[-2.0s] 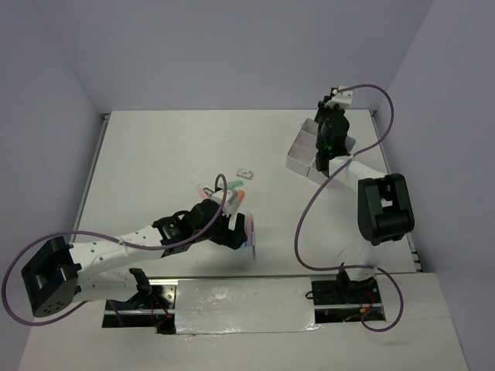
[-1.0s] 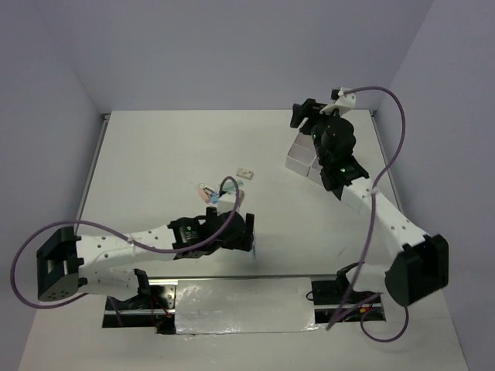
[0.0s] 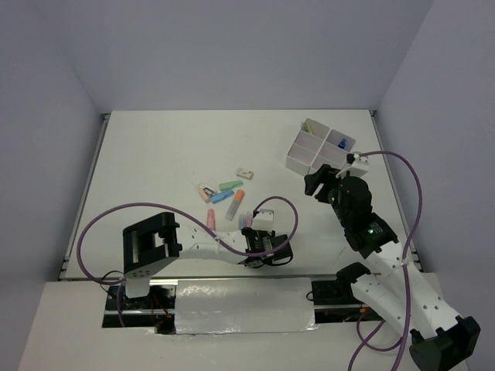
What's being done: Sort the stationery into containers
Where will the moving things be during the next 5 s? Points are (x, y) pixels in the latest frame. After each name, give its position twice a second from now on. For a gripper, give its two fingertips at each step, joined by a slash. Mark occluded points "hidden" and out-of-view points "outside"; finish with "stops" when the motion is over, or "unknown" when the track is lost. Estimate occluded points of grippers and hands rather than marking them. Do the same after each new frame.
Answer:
thin blue pen: hidden hidden hidden hidden hidden (292, 160) (306, 133) (318, 119) (307, 128) hidden (307, 128)
robot's left gripper: (250, 252)/(264, 254) (263, 252)/(265, 253) (267, 247)/(268, 248) (274, 242)/(276, 242) (271, 238)/(272, 238) (244, 229)/(270, 233) (211, 225)/(237, 226) (208, 220)/(234, 224) (212, 223)/(237, 227) (221, 231)/(242, 234) (232, 233)/(245, 235)
robot's right gripper: (307, 176)/(325, 180) (301, 177)/(319, 180) (288, 190)/(303, 194) (273, 200)/(286, 202) (274, 203)/(275, 203) (278, 176)/(279, 176) (317, 103)/(319, 103) (327, 94)/(329, 94) (317, 102)/(335, 105) (280, 154)/(297, 156) (286, 170)/(303, 172)

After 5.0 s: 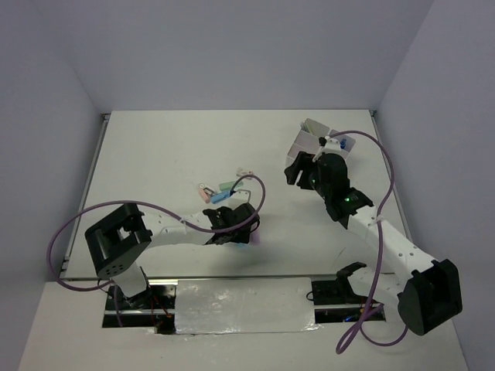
blue highlighter: (242, 230) (234, 236) hidden hidden (285, 161) hidden hidden (310, 147) hidden (310, 147) (310, 147)
robot's left gripper: (232, 233)/(245, 235) (234, 237)/(240, 239) (235, 225)/(241, 226) (222, 225)/(241, 228) (208, 223)/(234, 225) (205, 222)/(231, 224) (207, 220)/(233, 223) (213, 217)/(237, 223) (225, 209)/(242, 214) (228, 217)/(234, 219) (230, 210)/(236, 211)
robot's right gripper: (286, 170)/(303, 172) (261, 189)/(279, 189) (233, 208)/(245, 208) (231, 210)/(233, 210) (290, 150)/(293, 150) (320, 125)/(324, 125) (317, 120)/(321, 120) (306, 122)/(326, 125) (290, 144)/(309, 145) (283, 158)/(300, 159) (240, 188)/(259, 189)

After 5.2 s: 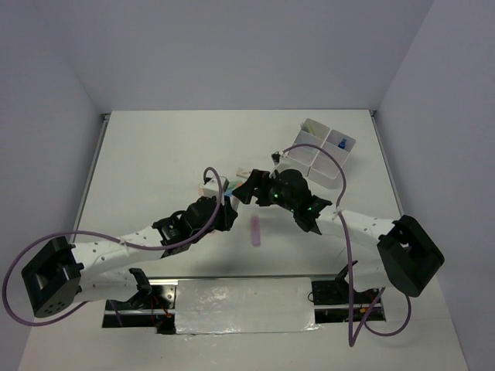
orange highlighter: (235, 199) hidden hidden hidden (311, 145) (311, 145) hidden (311, 145) stops
purple-pink highlighter: (255, 230) (255, 230) (255, 230) (255, 230) (255, 230) (255, 230) (250, 232) (244, 233) (253, 216) (259, 197) hidden
robot's left gripper: (230, 211)/(236, 213) (225, 207)/(247, 215) (220, 211)/(243, 220) (225, 216)/(246, 226) (233, 220)/(255, 228) (240, 225)/(261, 231) (253, 229)/(259, 231) (243, 229)/(249, 231) (248, 219)/(255, 222) (234, 212)/(258, 220) (207, 218)/(232, 225)
robot's right gripper: (234, 191)/(251, 192) (235, 187)/(239, 187) (289, 125)/(294, 126) (308, 118)/(313, 119) (302, 116)/(322, 118) (302, 115)/(324, 119) (286, 148)/(307, 152) (258, 201)/(274, 206) (246, 204)/(251, 206) (249, 201)/(250, 202) (312, 124)/(316, 125)

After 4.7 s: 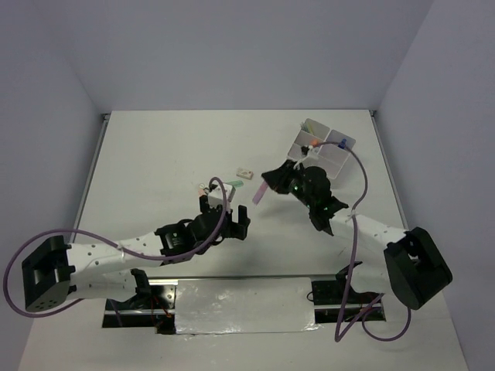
purple-pink highlighter: (261, 191) hidden hidden (309, 142) stops
pink correction tape: hidden (210, 220) (210, 220) (210, 220) hidden (211, 221) (214, 227) (220, 223) (226, 220) (231, 223) (233, 225)
robot's left gripper: (225, 211)/(249, 219) (206, 221)/(230, 228) (206, 220)/(230, 228) (200, 218)/(226, 223) (192, 220)/(217, 220) (204, 220)/(223, 220) (214, 225)/(221, 226) (226, 221)/(233, 222) (225, 223)/(232, 225) (228, 223)/(234, 226) (231, 221)/(237, 224)
robot's right gripper: (263, 174)/(266, 175) (322, 117)/(326, 119) (318, 117)/(321, 118) (306, 115)/(322, 120) (299, 111)/(319, 118) (276, 178)/(295, 181) (267, 185)/(284, 186) (240, 214)/(253, 214) (229, 222)/(238, 222) (233, 208)/(246, 209) (227, 214)/(234, 214)

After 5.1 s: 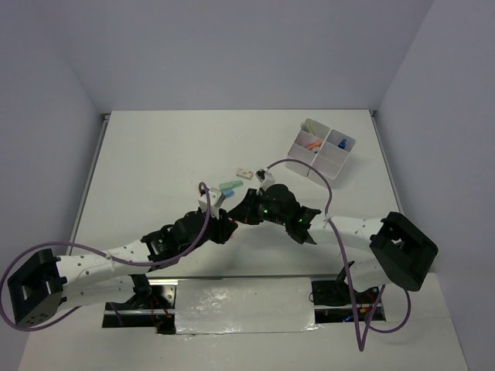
pink correction tape: (233, 226) (258, 194) hidden hidden hidden hidden hidden hidden hidden hidden hidden
blue correction tape: (222, 196) (222, 196) (222, 196) (222, 196) (222, 196) hidden (222, 198) (225, 213) (228, 229) (238, 223) hidden
robot's left gripper: (231, 221)/(237, 223) (214, 215)/(237, 222) (203, 223)/(228, 228) (194, 219)/(220, 220) (195, 215)/(220, 218) (215, 195)/(238, 203) (221, 190)/(238, 201) (222, 194)/(232, 200) (231, 213)/(237, 216) (240, 217)/(246, 222) (238, 217)/(243, 222)
robot's right gripper: (229, 214)/(230, 214) (259, 180)/(262, 180) (350, 125)/(353, 126) (345, 134)/(347, 136) (334, 136)/(352, 146) (316, 133)/(336, 141) (305, 167)/(325, 170) (300, 174)/(320, 175) (284, 175)/(302, 176) (254, 200)/(268, 203) (235, 215)/(244, 216)

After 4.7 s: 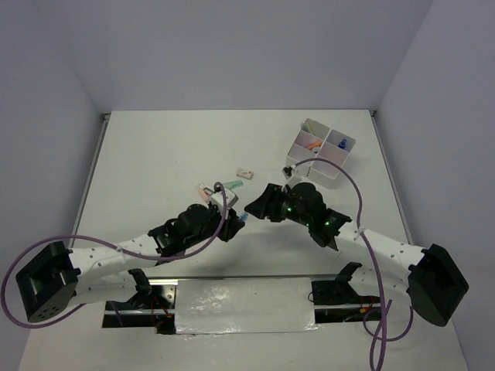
blue correction tape: (241, 220) hidden (257, 188) hidden hidden hidden hidden hidden hidden hidden hidden
green correction tape: (231, 185) (231, 185) (231, 185) (231, 185) (231, 185) hidden hidden hidden hidden (256, 209) (255, 208)
robot's left gripper: (239, 218)/(245, 222) (235, 218)/(241, 223) (219, 201)/(242, 212) (203, 204)/(228, 211) (203, 202)/(227, 207) (220, 181)/(241, 192) (223, 178)/(236, 189) (231, 188)/(236, 192) (240, 215)/(246, 219) (251, 211)/(256, 215) (250, 208)/(256, 213)
robot's right gripper: (245, 207)/(256, 209) (235, 216)/(237, 216) (268, 172)/(271, 173) (333, 143)/(336, 144) (332, 141)/(347, 149) (333, 130)/(352, 140) (307, 148)/(327, 154) (296, 155)/(316, 158) (281, 181)/(298, 187) (252, 194)/(267, 199) (251, 202)/(254, 203)

